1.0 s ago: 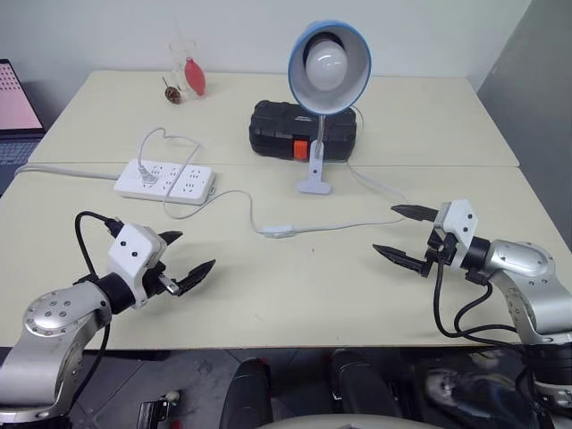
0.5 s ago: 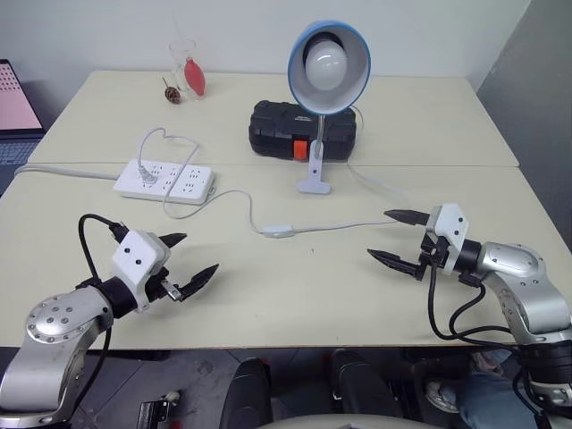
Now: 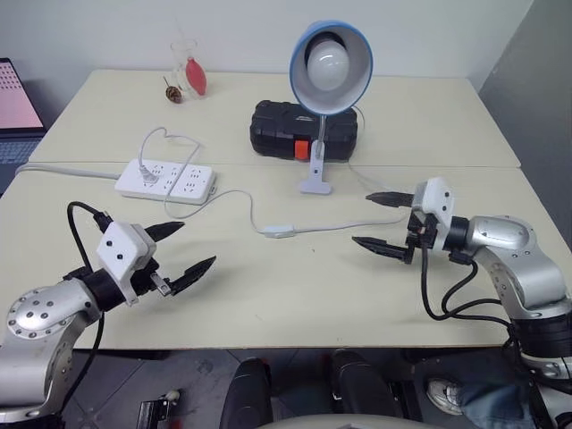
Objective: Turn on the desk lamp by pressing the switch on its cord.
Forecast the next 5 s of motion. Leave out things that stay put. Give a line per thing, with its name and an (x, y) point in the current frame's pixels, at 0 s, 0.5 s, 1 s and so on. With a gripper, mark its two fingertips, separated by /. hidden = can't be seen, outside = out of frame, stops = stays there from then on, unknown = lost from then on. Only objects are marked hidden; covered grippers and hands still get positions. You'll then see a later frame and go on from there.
left gripper: (185, 223)/(216, 256) (192, 231)/(219, 268) (200, 236)/(225, 273) (203, 236)/(228, 273) (218, 229)/(240, 267) (256, 223)/(269, 264) (264, 224)/(275, 257) (272, 224)/(280, 250) (278, 229)/(283, 244) (277, 226)/(283, 245) (252, 223)/(263, 256)
right gripper: (366, 198)/(351, 237) (320, 201)/(314, 241) (292, 213)/(288, 246) (288, 224)/(284, 245) (289, 230)/(287, 241) (288, 231)/(287, 243) (287, 231)/(286, 243) (286, 231)/(285, 243) (287, 229)/(286, 242) (286, 230)/(285, 242) (280, 227)/(278, 240)

